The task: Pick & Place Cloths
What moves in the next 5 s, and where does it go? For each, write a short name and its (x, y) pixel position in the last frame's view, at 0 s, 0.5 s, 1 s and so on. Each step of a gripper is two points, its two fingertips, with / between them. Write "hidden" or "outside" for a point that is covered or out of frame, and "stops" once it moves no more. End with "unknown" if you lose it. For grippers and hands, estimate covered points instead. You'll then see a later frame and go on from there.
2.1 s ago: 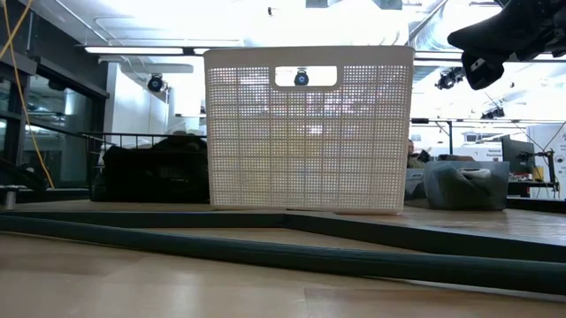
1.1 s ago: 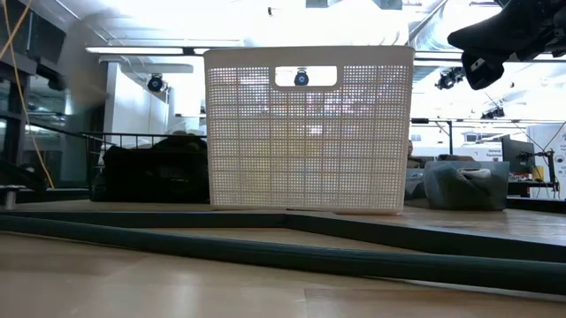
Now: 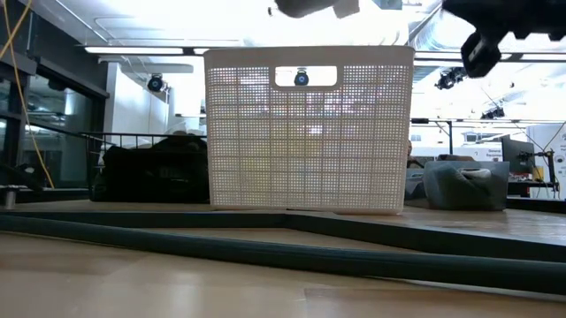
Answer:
grey sock: (313, 2) (333, 1) (348, 2) hidden hidden hidden hidden hidden (377, 8) (420, 45) (431, 82)
robot's right gripper: (443, 10)/(443, 10) outside outside outside outside outside outside outside outside (414, 23)/(415, 23) (437, 60)/(437, 60)

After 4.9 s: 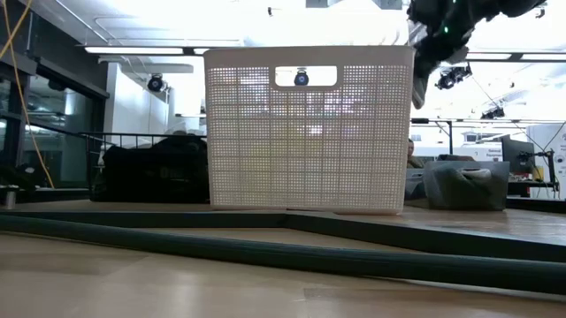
grey sock: (428, 71) (439, 121) (439, 153) (435, 168) (434, 172) (437, 169) (432, 168) (431, 169) (432, 171) (435, 173) (437, 173)
robot's right gripper: (433, 53)/(433, 53) (442, 102)/(442, 102) (453, 151)/(453, 151) (464, 197)/(464, 197) (458, 202)/(458, 202) (449, 187)/(457, 185) (435, 157)/(456, 156) (402, 144)/(419, 148) (408, 162)/(422, 163) (424, 168)/(426, 168) (450, 165)/(450, 165)

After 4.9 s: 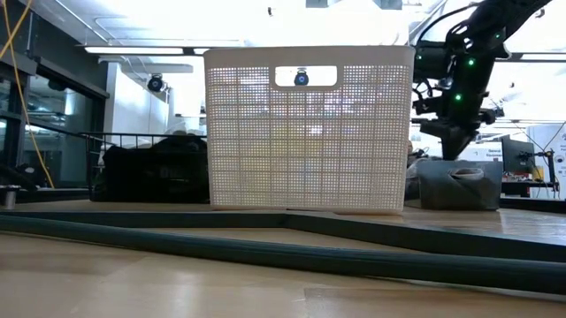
robot's left gripper: outside outside outside outside outside outside outside (143, 25)/outside (136, 14)/outside (140, 43)/(107, 13) (138, 52)/(102, 28)
robot's right gripper: (446, 164)/(446, 164) (456, 186)/(456, 186) (451, 178)/(454, 177) (442, 152)/(455, 151) (435, 95)/(442, 106) (443, 31)/(433, 56) (448, 30)/(428, 56) (450, 38)/(430, 63) (464, 32)/(440, 58) (459, 50)/(438, 74) (457, 57)/(437, 81)

